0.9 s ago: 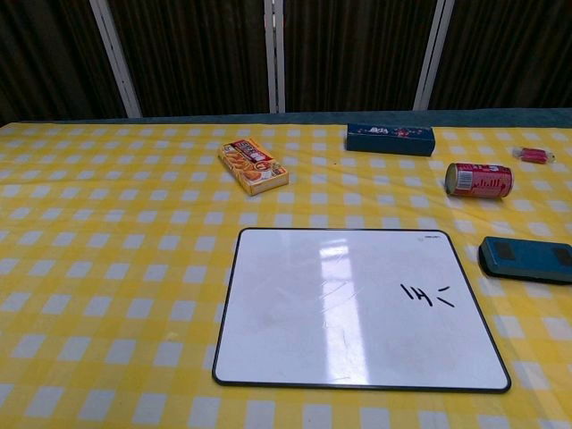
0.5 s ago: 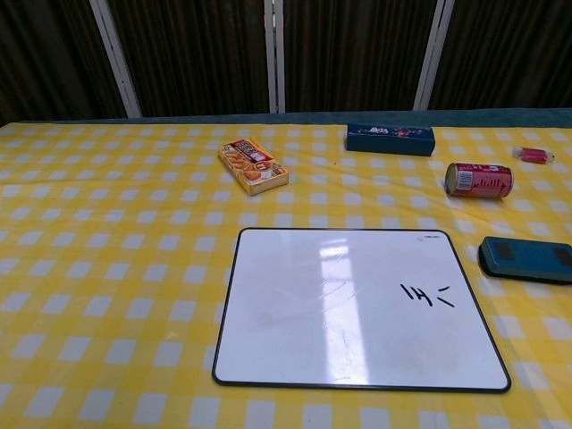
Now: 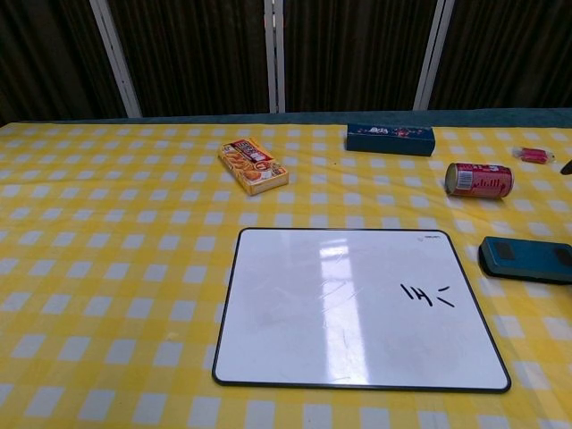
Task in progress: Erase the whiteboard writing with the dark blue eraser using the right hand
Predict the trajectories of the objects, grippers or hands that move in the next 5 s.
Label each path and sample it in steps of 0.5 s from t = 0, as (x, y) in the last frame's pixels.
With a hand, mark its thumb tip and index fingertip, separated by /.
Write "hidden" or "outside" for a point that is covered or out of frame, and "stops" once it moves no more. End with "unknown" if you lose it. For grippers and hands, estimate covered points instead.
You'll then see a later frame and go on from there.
dark blue eraser: (531, 260) (531, 260) (531, 260) (513, 258) (435, 243) (428, 263) (444, 307) (449, 284) (459, 252) (465, 292) (468, 321)
right robot hand: (570, 264)/(561, 173) (570, 282)/(513, 206) (546, 283)/(500, 220) (518, 278)/(485, 233) (442, 263)/(406, 220) (433, 281)/(398, 243) (454, 331)/(411, 287) (456, 306)/(418, 265) (463, 271)/(431, 231) (470, 315)/(432, 273) (478, 347)/(432, 301)

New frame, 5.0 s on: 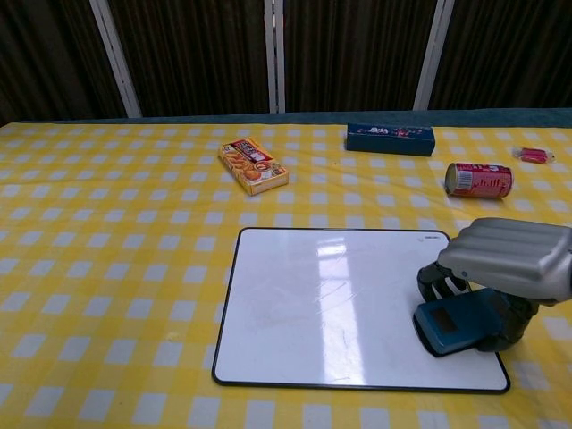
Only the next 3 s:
dark blue eraser: (468, 321) (450, 256) (452, 301) (467, 303) (493, 254) (501, 240) (501, 240)
right robot hand: (478, 347)/(432, 301) (450, 276)/(420, 235) (459, 326)/(418, 281) (476, 330)/(430, 282) (507, 283)/(456, 225) (545, 257)/(481, 173) (570, 234)/(509, 133)

